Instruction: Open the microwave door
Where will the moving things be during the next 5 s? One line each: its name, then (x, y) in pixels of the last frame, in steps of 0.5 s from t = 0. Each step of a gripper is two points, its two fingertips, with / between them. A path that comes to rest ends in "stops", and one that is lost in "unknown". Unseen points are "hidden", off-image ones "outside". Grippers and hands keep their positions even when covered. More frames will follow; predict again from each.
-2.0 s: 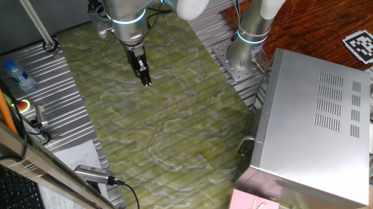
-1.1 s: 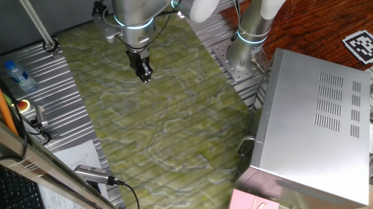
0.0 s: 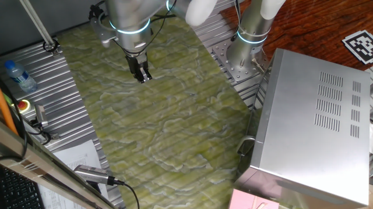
gripper: (143, 84)/(143, 84) (146, 91)/(146, 91) (152, 95)/(152, 95) (154, 96)/(154, 96) (152, 98)/(152, 98) (151, 98)/(151, 98) (152, 97)/(152, 97) (158, 102)/(158, 102) (168, 108)/(168, 108) stops

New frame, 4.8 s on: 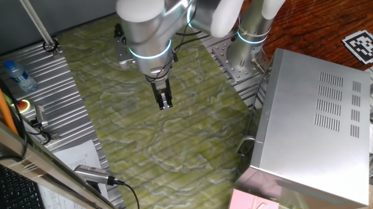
gripper: (168, 108)/(168, 108) (175, 113)/(175, 113) (191, 120)/(189, 116) (195, 122)/(194, 118) (194, 122)/(192, 118) (198, 127)/(196, 122) (213, 140)/(211, 135) (215, 139)/(213, 135) (215, 139)/(212, 135) (215, 141)/(212, 136) (223, 146)/(221, 141)

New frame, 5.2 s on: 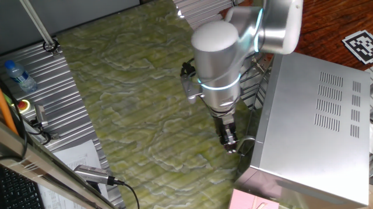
gripper: (235, 151)/(231, 143) (240, 145)/(235, 136) (241, 143)/(238, 139) (247, 145)/(242, 137) (246, 144)/(244, 140) (245, 143)/(243, 138) (240, 142)/(239, 139) (237, 137)/(237, 137) (233, 145)/(232, 144) (233, 150)/(229, 145) (235, 151)/(225, 143)

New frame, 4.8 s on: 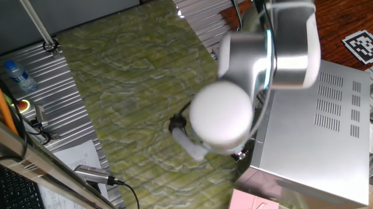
gripper: (233, 148)/(228, 144) (234, 151)/(224, 143) (234, 145)/(223, 139) (231, 144)/(223, 141) (225, 142)/(225, 142) (224, 143)/(224, 143) (226, 144)/(226, 144) (227, 142)/(227, 142) (229, 143)/(229, 143) (233, 145)/(228, 142) (237, 149)/(227, 142)

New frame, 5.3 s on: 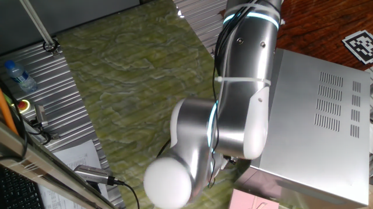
gripper: (237, 145)/(227, 138) (240, 146)/(225, 136) (242, 145)/(227, 135) (242, 145)/(228, 135) (243, 144)/(229, 134) (243, 144)/(230, 134) (243, 144)/(230, 134) (243, 144)/(230, 134) (240, 142)/(228, 133) (226, 137)/(219, 133) (223, 134)/(222, 134)

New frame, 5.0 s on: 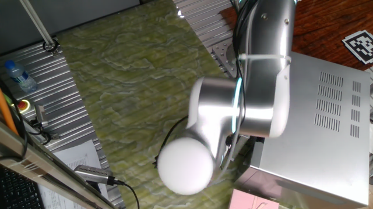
microwave door: (252, 111) (252, 111) (252, 111) (252, 111) (252, 111) (252, 111) (252, 111) (249, 110) (245, 107) (241, 105) (239, 103)
gripper: (223, 135)/(222, 134) (230, 147)/(224, 144) (243, 148)/(233, 142) (248, 138)/(230, 130) (252, 133)/(234, 126) (253, 131)/(234, 125) (252, 130)/(234, 124) (244, 128)/(226, 121) (236, 118)/(218, 112) (231, 115)/(213, 109) (223, 111)/(210, 107)

